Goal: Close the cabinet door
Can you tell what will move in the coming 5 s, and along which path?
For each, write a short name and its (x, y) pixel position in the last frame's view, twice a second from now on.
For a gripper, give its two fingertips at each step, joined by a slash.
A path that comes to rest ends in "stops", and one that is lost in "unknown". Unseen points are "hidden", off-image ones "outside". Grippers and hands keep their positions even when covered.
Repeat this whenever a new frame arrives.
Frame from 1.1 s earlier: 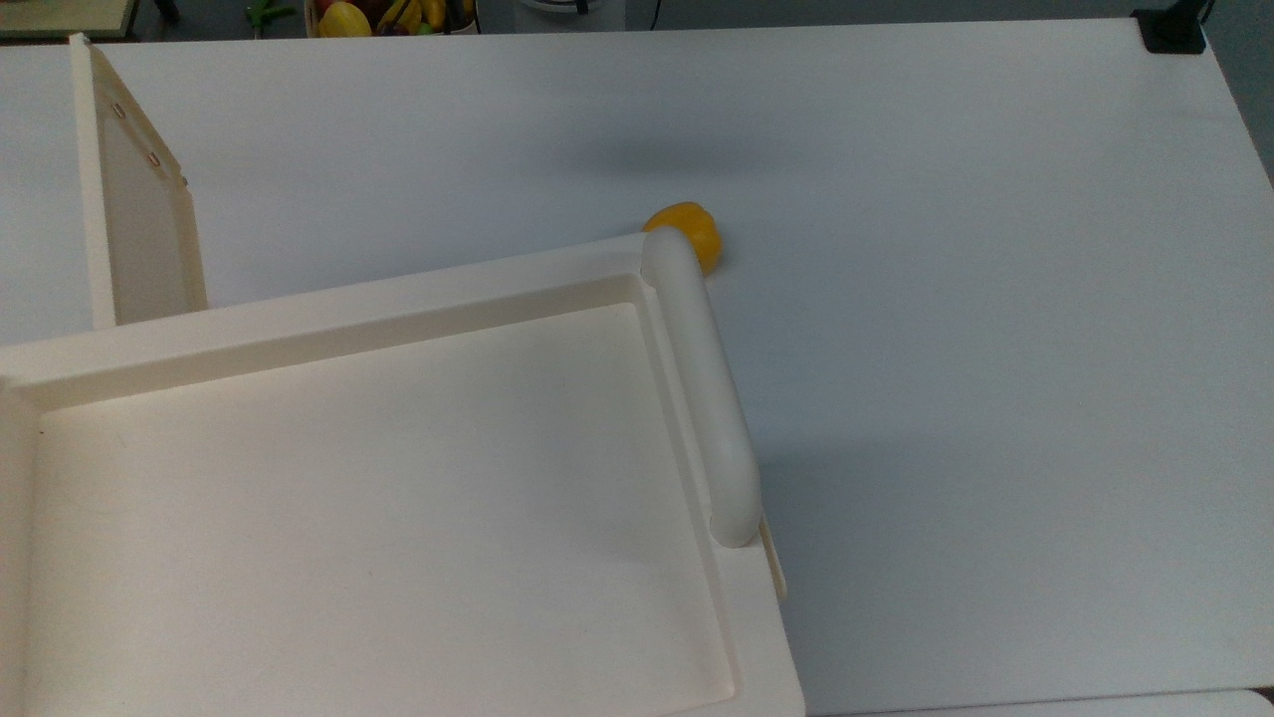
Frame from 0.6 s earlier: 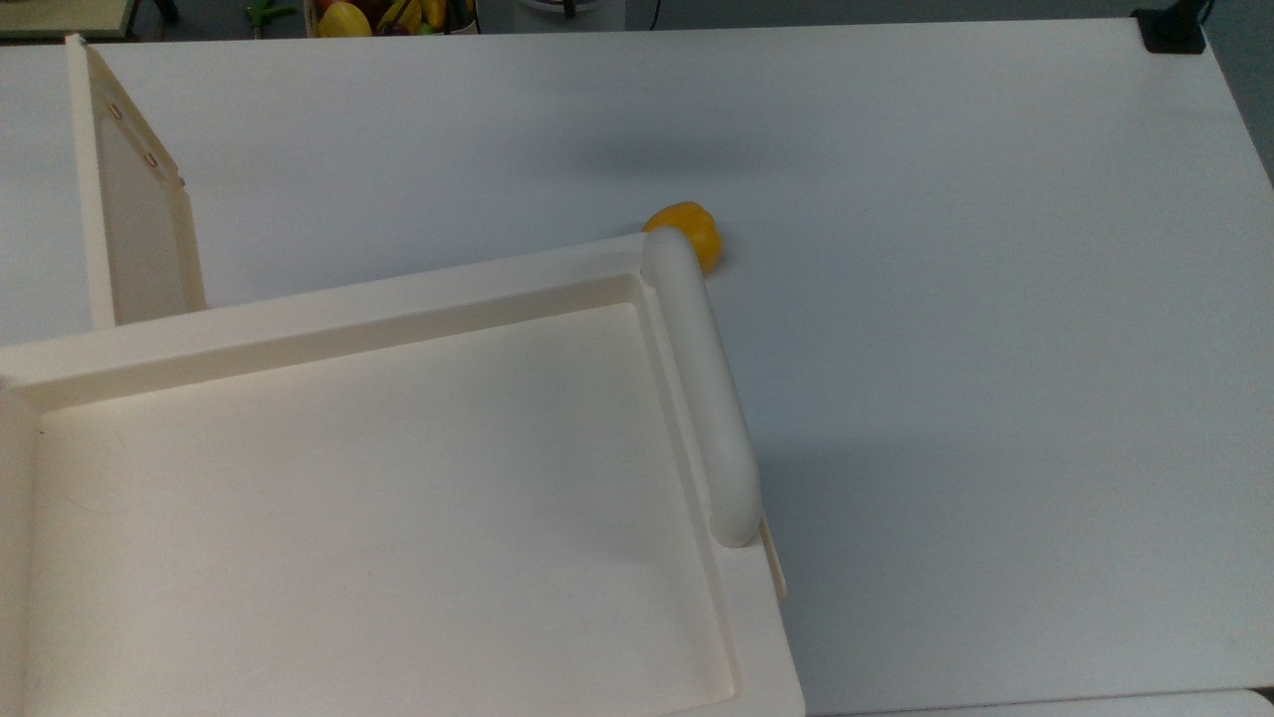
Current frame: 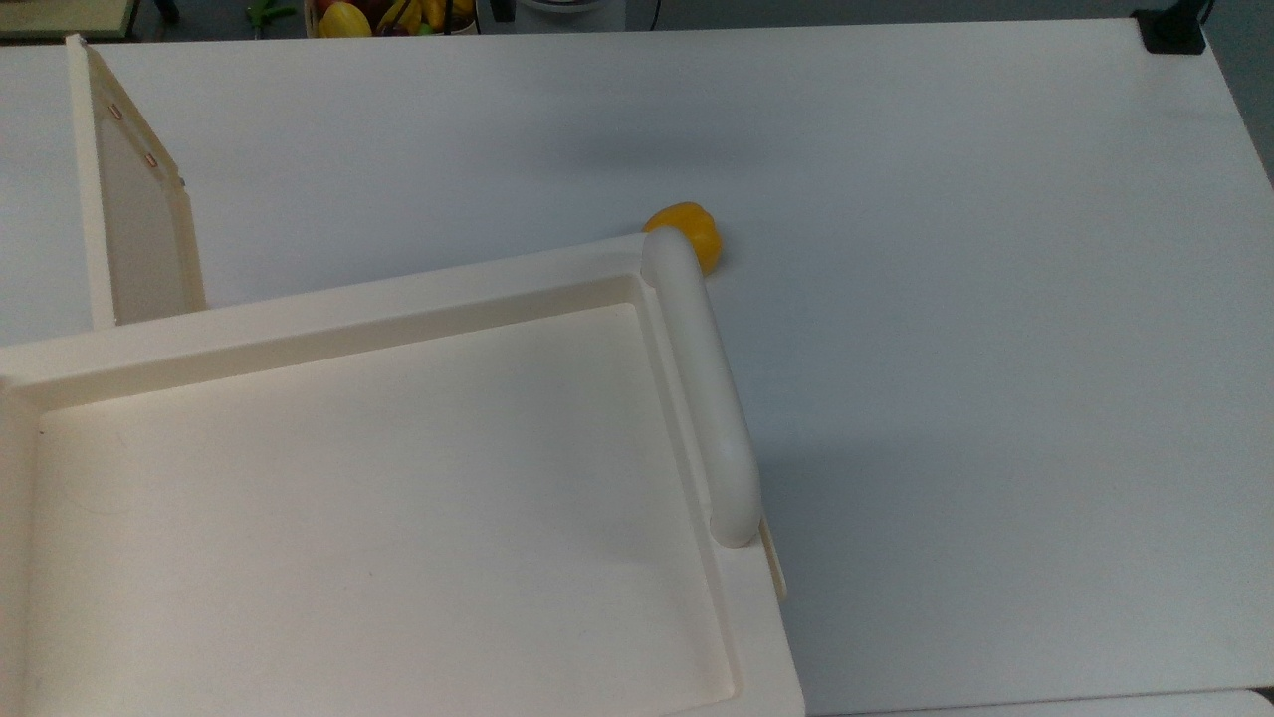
cream cabinet door: (147, 275) (147, 275) (147, 275) (147, 275) (155, 274) (189, 269) (241, 273) (282, 287) (336, 315) (366, 350) hidden
gripper: (514, 24)/(515, 24) outside outside (54, 72)/(55, 72) outside (72, 207)/(72, 207) (181, 242)/(182, 242) (307, 272)/(308, 272) (390, 286)/(391, 285) (422, 333)/(423, 333) (433, 372)/(434, 371)

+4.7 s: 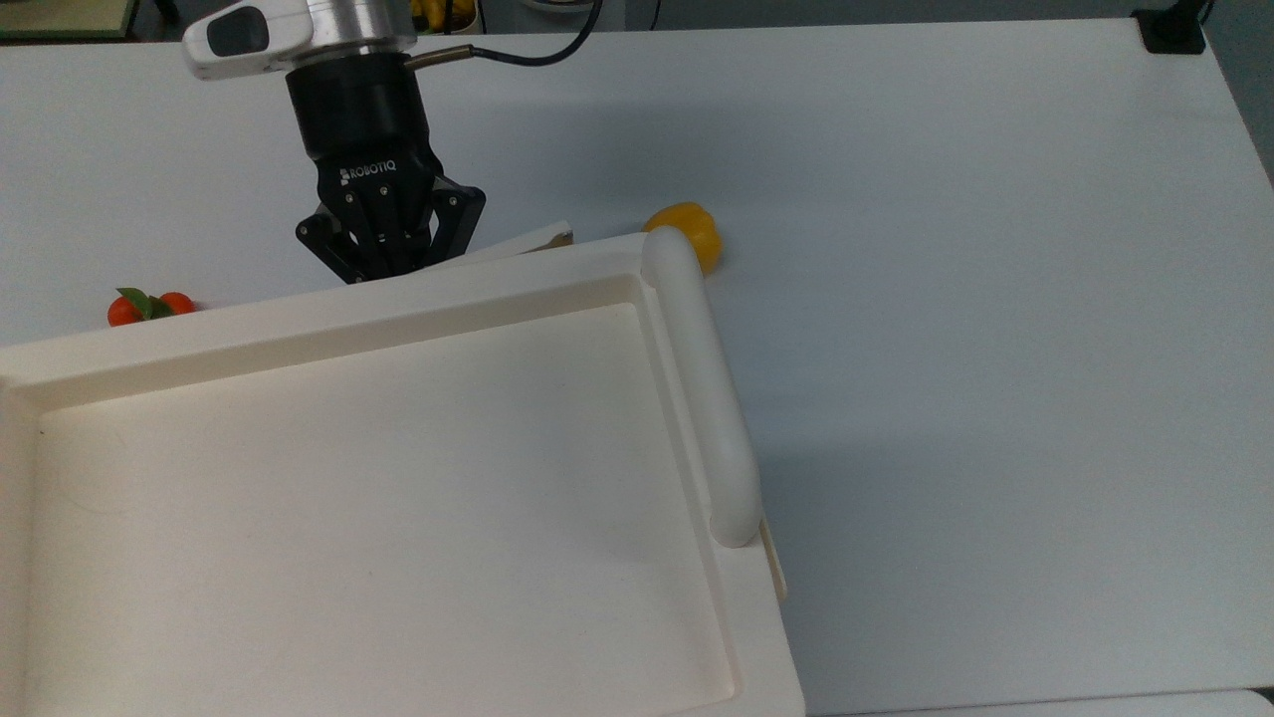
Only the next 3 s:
gripper: (421, 353)/(422, 352) (451, 387)/(452, 386) (451, 391)/(452, 391) (437, 281)/(441, 280) (387, 91)/(453, 83) outside outside

